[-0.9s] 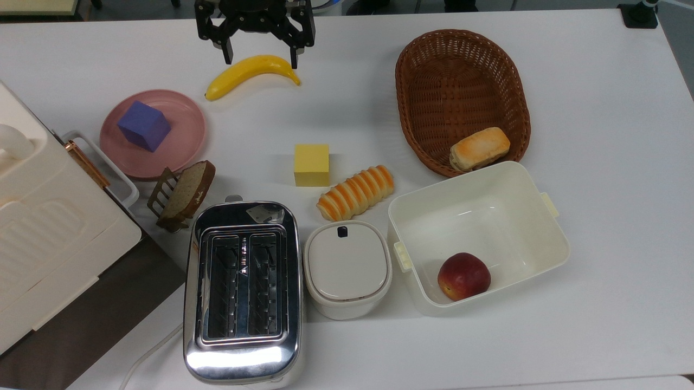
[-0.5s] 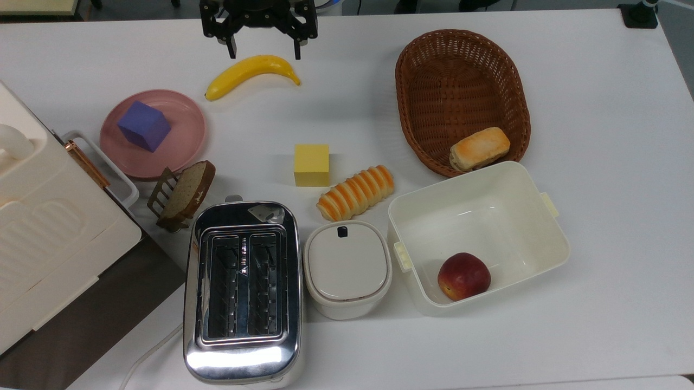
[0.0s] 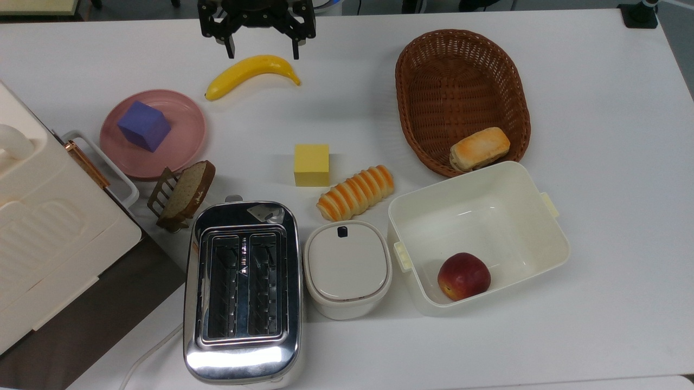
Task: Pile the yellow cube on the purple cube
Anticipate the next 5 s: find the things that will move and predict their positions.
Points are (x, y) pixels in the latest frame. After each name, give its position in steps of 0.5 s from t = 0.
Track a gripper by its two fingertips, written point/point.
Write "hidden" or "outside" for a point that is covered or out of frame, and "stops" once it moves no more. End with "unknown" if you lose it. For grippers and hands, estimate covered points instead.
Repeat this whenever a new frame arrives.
yellow cube: (311, 165) (311, 165) (311, 165) (311, 165) (311, 165) (311, 165) (311, 165) (309, 166) (307, 168) (257, 123) (196, 80)
robot gripper: (231, 57)/(296, 58) (262, 91)/(322, 92) (276, 129)/(332, 128) (287, 147)/(339, 146) (288, 157)/(339, 156) (285, 161)/(336, 159) (285, 162)/(335, 161) (287, 165)/(330, 163) (288, 167)/(325, 165) (239, 113)/(276, 121) (178, 63)/(213, 81)

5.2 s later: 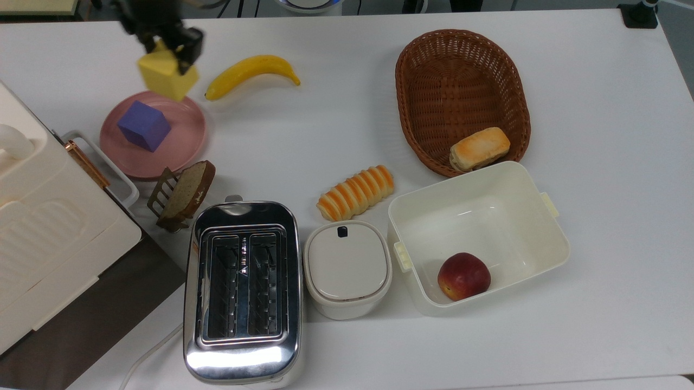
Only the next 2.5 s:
yellow cube: (168, 71) (125, 98) (131, 107) stops
robot gripper: (151, 53)/(182, 74) (110, 81)/(136, 100) (114, 91)/(144, 112) (112, 91)/(150, 116) (134, 88)/(179, 113) (233, 89)/(293, 104)

